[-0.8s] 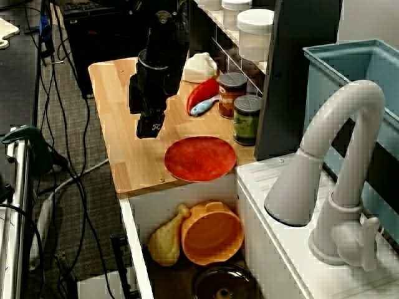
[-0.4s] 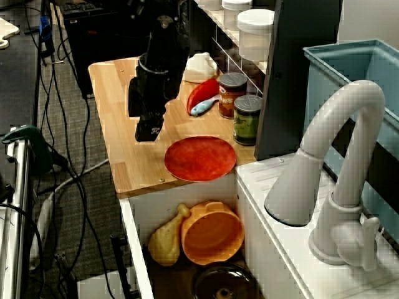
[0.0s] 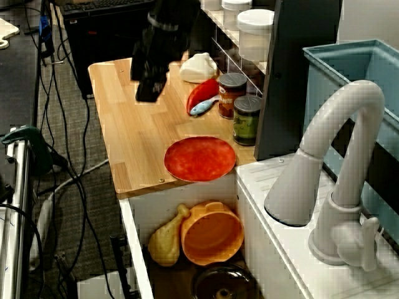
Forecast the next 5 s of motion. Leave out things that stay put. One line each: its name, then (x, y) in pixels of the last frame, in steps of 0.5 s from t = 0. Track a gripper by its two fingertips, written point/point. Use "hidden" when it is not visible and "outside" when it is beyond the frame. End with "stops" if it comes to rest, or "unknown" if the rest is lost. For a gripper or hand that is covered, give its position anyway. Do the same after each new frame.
black robot gripper: (137, 80)/(147, 101) (134, 60)/(151, 72) (142, 68)/(161, 78) (153, 81)/(173, 90) (165, 83)/(187, 91) (177, 85)/(200, 93) (183, 85)/(205, 94) (187, 85)/(208, 95) (190, 84)/(211, 95) (192, 82)/(212, 93) (191, 86)/(211, 97)

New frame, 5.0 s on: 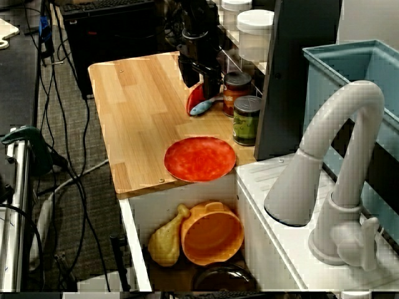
red chili pepper: (203, 94) (202, 93) (201, 92) (199, 91) (188, 87) (179, 80) (170, 67) (159, 55) (149, 47) (140, 39) (135, 35)
toy knife with blue handle: (212, 102) (209, 102) (207, 102) (202, 102) (193, 103) (185, 104) stops
black robot gripper: (191, 86)/(211, 97) (192, 88)/(211, 100) (193, 90)/(211, 103) (192, 92)/(209, 105) (182, 89)/(198, 102) (173, 83)/(188, 95) (165, 72)/(179, 82) (154, 62)/(168, 70) (145, 54)/(158, 62) (136, 46)/(149, 55) (130, 42)/(143, 51)

